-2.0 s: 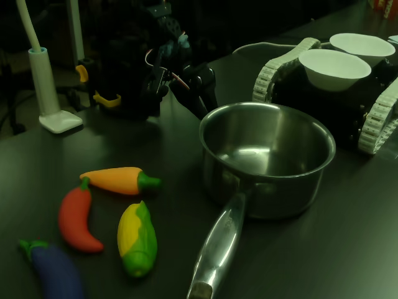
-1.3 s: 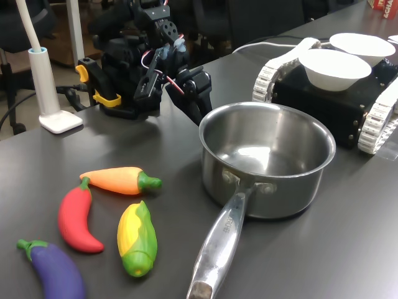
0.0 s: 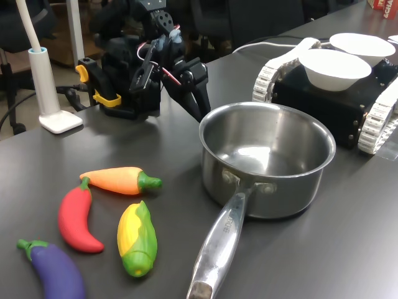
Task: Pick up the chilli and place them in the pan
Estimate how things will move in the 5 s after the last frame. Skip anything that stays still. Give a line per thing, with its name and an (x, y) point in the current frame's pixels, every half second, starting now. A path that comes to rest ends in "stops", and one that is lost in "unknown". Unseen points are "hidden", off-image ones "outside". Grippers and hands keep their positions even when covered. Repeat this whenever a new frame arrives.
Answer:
robot's right gripper: (209, 118) (202, 112) (196, 96) (172, 65) (136, 30) (99, 46) (82, 93) (77, 129) (70, 154) (69, 169) (60, 187)

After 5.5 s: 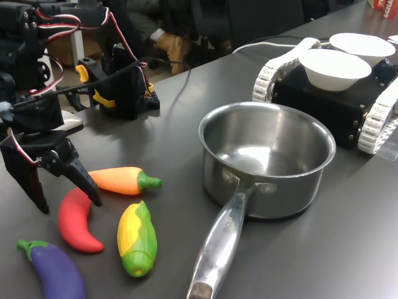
red chilli pepper: (76, 218) (76, 218) (72, 218) (72, 214) (70, 210) (70, 189) (68, 162) (58, 125) (89, 65) (123, 22) (167, 29)
robot's right gripper: (67, 198) (76, 207) (67, 212) (64, 210) (65, 209) (82, 195) (65, 163) (58, 119) (96, 48) outside outside

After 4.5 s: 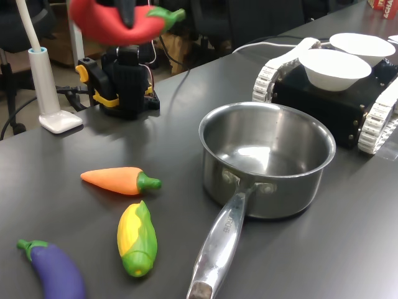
red chilli pepper: (123, 22) (167, 29) (207, 36) (246, 44) (262, 73) (266, 94) (274, 128) (284, 170) (286, 181) stops
robot's right gripper: outside outside outside (255, 29) (272, 65) (273, 92) (277, 96) (279, 87) (274, 74) (260, 53) (237, 22)

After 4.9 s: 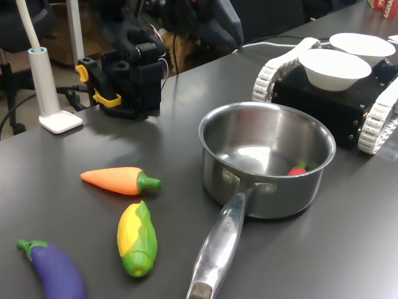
robot's right gripper: (240, 26) (222, 28) (213, 92) (219, 105) (221, 105) (223, 102) (229, 47) (214, 54) (208, 98) (207, 119) (207, 124)

